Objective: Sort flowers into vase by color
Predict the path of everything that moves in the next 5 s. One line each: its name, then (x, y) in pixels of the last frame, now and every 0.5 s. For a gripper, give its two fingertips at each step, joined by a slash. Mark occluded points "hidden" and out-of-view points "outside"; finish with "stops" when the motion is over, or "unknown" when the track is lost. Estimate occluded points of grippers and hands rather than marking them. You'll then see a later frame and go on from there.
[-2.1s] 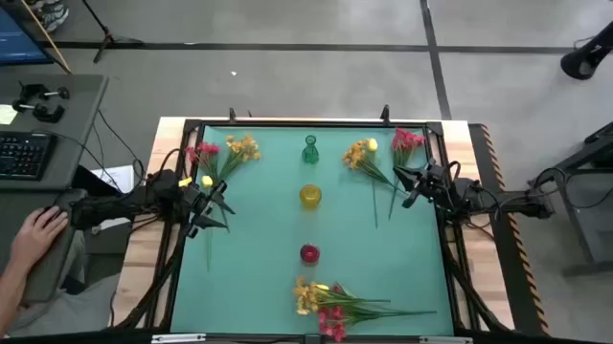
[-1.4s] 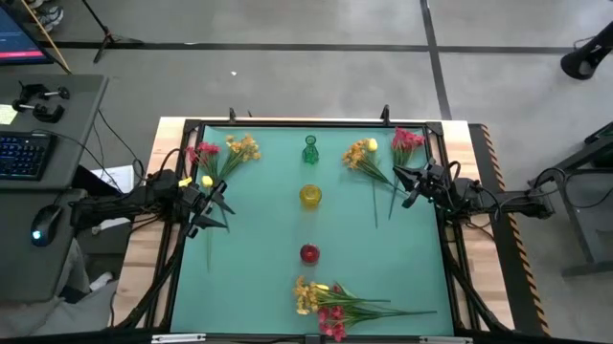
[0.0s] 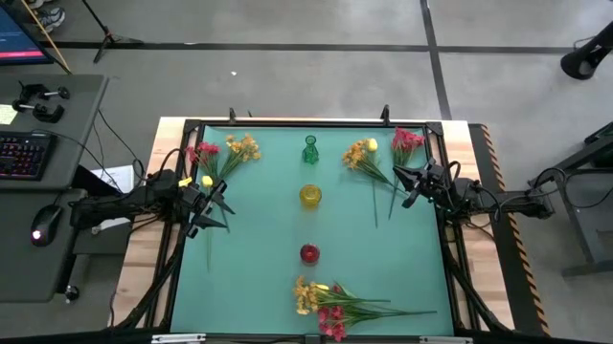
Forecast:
orange flower bunch: (368, 163) (368, 163) (368, 163) (368, 163) (368, 163) (368, 163) (368, 163) (368, 163) (368, 163) (368, 163) (361, 146)
robot's right gripper: (393, 168)/(394, 167) (393, 168)/(394, 167) (393, 168)/(394, 167) (393, 168)/(394, 167) (393, 168)/(394, 167) (393, 168)/(394, 167) (393, 168)/(394, 167) (399, 166)/(400, 165) (381, 154)/(386, 149) (377, 178)/(387, 170) (381, 184)/(390, 176)

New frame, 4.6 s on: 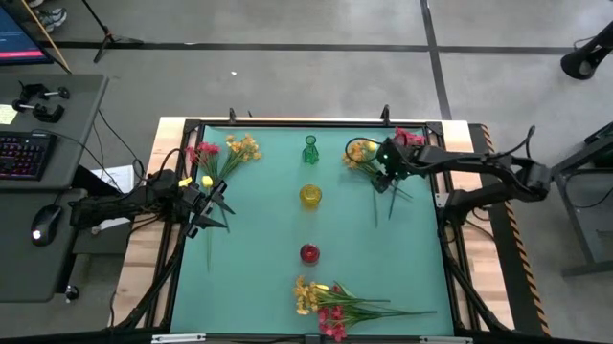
orange flower bunch: (368, 163) (359, 141) (350, 119) (333, 98) (320, 93) (317, 91) (315, 94) (313, 100) (309, 119) stops
robot's right gripper: (377, 179)/(387, 171) (380, 185)/(389, 177) (382, 169)/(383, 169) (333, 124)/(334, 124) (309, 117)/(309, 117) (310, 116)/(310, 116) (309, 118)/(309, 117) (307, 123)/(308, 121) (306, 138)/(315, 128) (337, 164)/(346, 151) (353, 258)/(355, 242)

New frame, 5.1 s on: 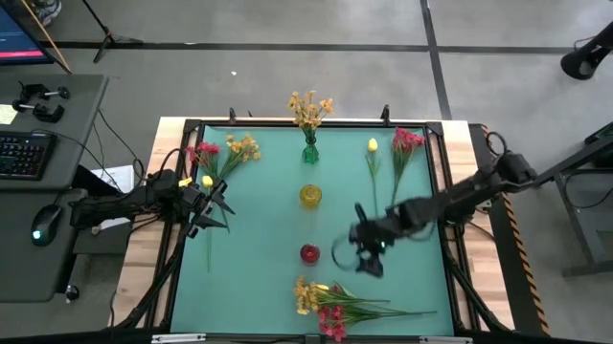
orange flower bunch: (329, 297) (329, 297) (329, 297) (329, 297) (331, 294) (328, 274) (310, 238) (301, 165) (299, 122) (298, 114) (298, 110)
yellow tulip: (354, 296) (354, 296) (354, 296) (354, 296) (356, 293) (358, 286) (357, 282) stops
robot's right gripper: (357, 271)/(358, 255) (367, 297)/(367, 280) (364, 307)/(363, 293) (366, 311)/(364, 297) (366, 302)/(366, 301) (366, 278)/(366, 278) (343, 225)/(343, 225) (298, 181)/(298, 181) (302, 132)/(302, 132) stops

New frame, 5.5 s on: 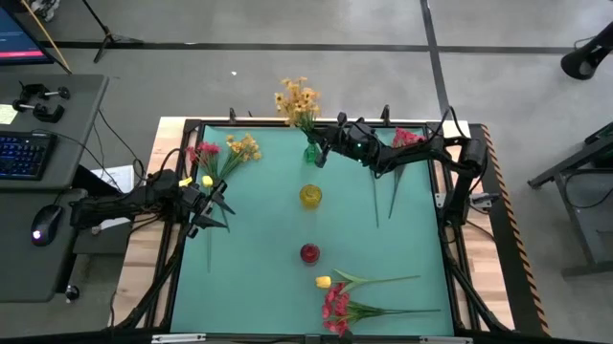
orange flower bunch: (299, 107) (300, 111) (300, 110) (298, 111) (296, 113) (293, 116) (292, 118) (292, 114) stops
robot's right gripper: (307, 131)/(307, 131) (307, 135)/(308, 134) (305, 141)/(311, 130) (303, 145)/(309, 133) (302, 148)/(307, 135) (304, 139)/(310, 126) (303, 144)/(308, 130) (298, 144)/(303, 130) (297, 137)/(303, 124) stops

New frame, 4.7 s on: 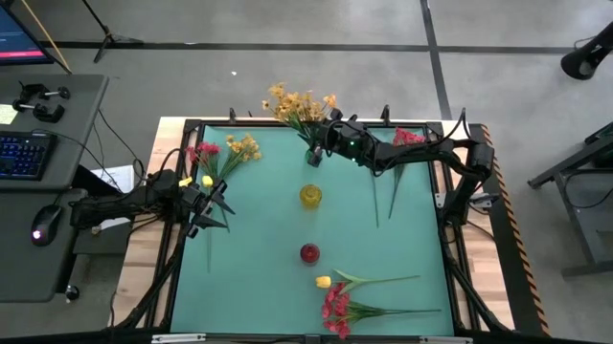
orange flower bunch: (292, 112) (292, 112) (292, 111) (293, 111) (294, 113) (298, 116) (300, 119) (301, 119) (302, 119) (305, 118) (307, 121)
robot's right gripper: (299, 134)/(304, 123) (299, 133)/(304, 124) (300, 131)/(303, 126) (301, 130)/(301, 130) (305, 130)/(305, 130) (308, 134)/(308, 134) (310, 138)/(310, 138) (310, 138)/(310, 138) (312, 137)/(312, 137) (308, 143)/(313, 135) (314, 143)/(321, 131)

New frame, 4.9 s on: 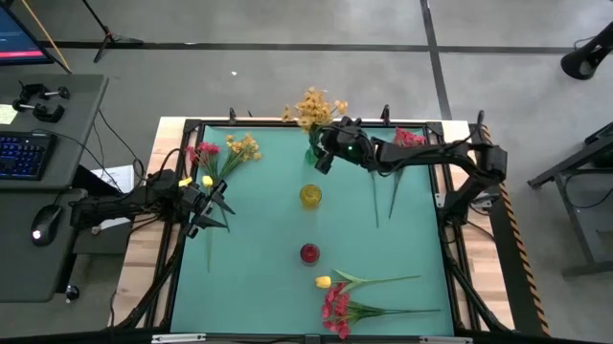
robot's left gripper: (234, 215)/(227, 226) (234, 215)/(227, 226) (234, 215)/(227, 226) (234, 215)/(227, 226) (234, 215)/(227, 226) (233, 213)/(227, 225) (238, 183)/(236, 195) (241, 172)/(247, 179) (238, 178)/(245, 185) (231, 167)/(239, 173) (221, 163)/(229, 169)
robot's right gripper: (312, 144)/(319, 132) (328, 149)/(335, 136) (340, 172)/(346, 161) (334, 183)/(338, 171) (336, 193)/(340, 180) (335, 200)/(339, 188) (332, 199)/(336, 187) (329, 198)/(333, 185) stops

